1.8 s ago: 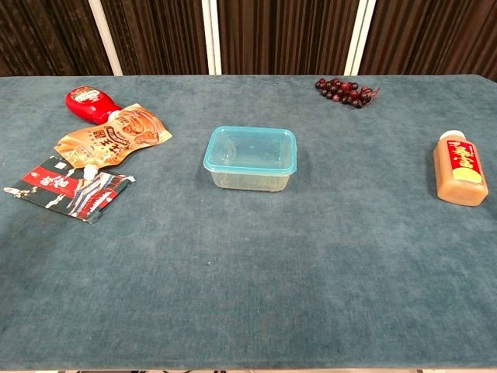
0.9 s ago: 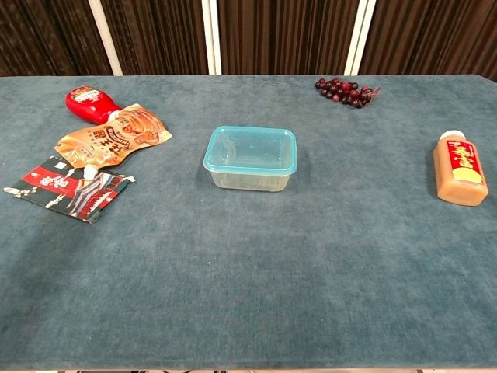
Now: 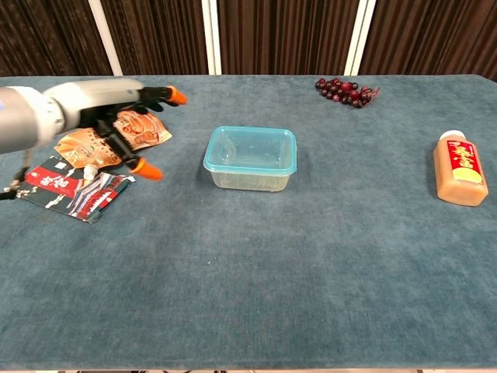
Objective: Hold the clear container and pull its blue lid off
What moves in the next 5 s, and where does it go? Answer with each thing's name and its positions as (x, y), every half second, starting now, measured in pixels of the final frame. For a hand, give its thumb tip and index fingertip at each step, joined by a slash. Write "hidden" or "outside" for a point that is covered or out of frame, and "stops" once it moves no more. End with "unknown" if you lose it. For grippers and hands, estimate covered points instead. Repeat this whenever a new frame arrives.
clear plastic container: (251, 159) (251, 159) (251, 159) (257, 156) (263, 164) (274, 180) (282, 192) (287, 199) (291, 206) (297, 210) (302, 213)
translucent blue lid: (251, 150) (251, 150) (251, 150) (257, 146) (264, 155) (275, 172) (283, 183) (288, 190) (292, 197) (299, 201) (303, 204)
left robot hand: (162, 177)/(186, 102) (202, 172)/(224, 105) (229, 179)/(251, 118) (249, 180)/(266, 123) (251, 191)/(279, 130) (257, 209)/(294, 144) (264, 221)/(305, 155) (267, 228)/(310, 163) (270, 234)/(315, 171) (277, 238)/(322, 174) (282, 241)/(326, 177)
right robot hand: outside outside outside outside outside outside (446, 247)/(421, 138) (405, 255)/(388, 147) (364, 251)/(360, 150) (347, 246)/(351, 148) (345, 247)/(351, 150)

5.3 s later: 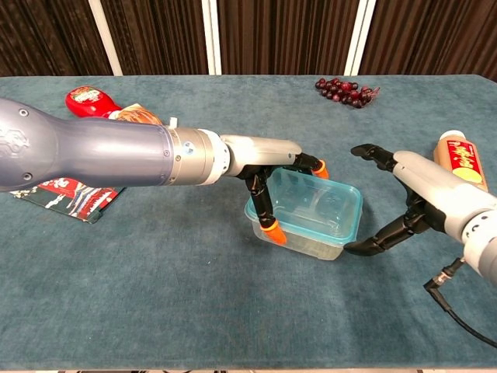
translucent blue lid: (305, 206) (302, 202) (303, 202) (304, 200) (304, 202) (303, 195) (305, 196) (307, 196) (315, 194) (317, 192) (315, 189)
left robot hand: (285, 243)/(328, 178) (283, 239)/(325, 175) (284, 240)/(325, 175) (286, 239)/(325, 173) (285, 242)/(326, 177) (283, 238)/(322, 174) (283, 241)/(324, 173) (285, 241)/(324, 173) (291, 243)/(331, 169) stops
right robot hand: (344, 247)/(351, 152) (346, 246)/(354, 152) (345, 243)/(356, 150) (345, 236)/(363, 145) (345, 234)/(367, 147) (343, 219)/(367, 127) (348, 219)/(373, 125) (344, 221)/(371, 126) (336, 216)/(362, 121) (335, 214)/(340, 177) (333, 209)/(343, 188)

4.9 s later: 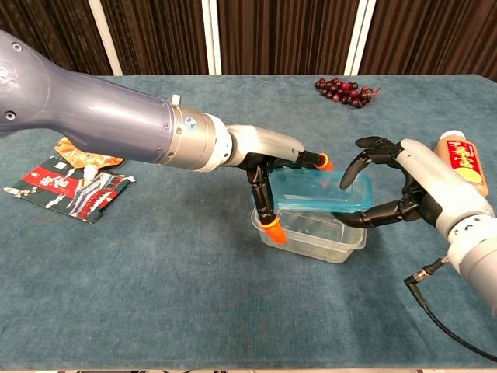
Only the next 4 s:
clear plastic container: (311, 219) (311, 217) (318, 209) (308, 213) stops
translucent blue lid: (315, 190) (316, 186) (333, 171) (353, 156) (390, 146) (448, 131) (489, 155) (495, 201) (495, 202)
left robot hand: (284, 242)/(332, 169) (279, 235)/(325, 169) (287, 196)/(333, 125) (280, 168)/(323, 94) (258, 148)/(299, 73) (218, 141)/(262, 65) (170, 148)/(217, 68) (109, 153)/(159, 61) (61, 158)/(109, 54)
right robot hand: (332, 211)/(342, 187) (341, 201)/(347, 193) (356, 185)/(364, 178) (370, 165)/(380, 158) (391, 141)/(405, 133) (446, 110)/(461, 96) outside outside outside

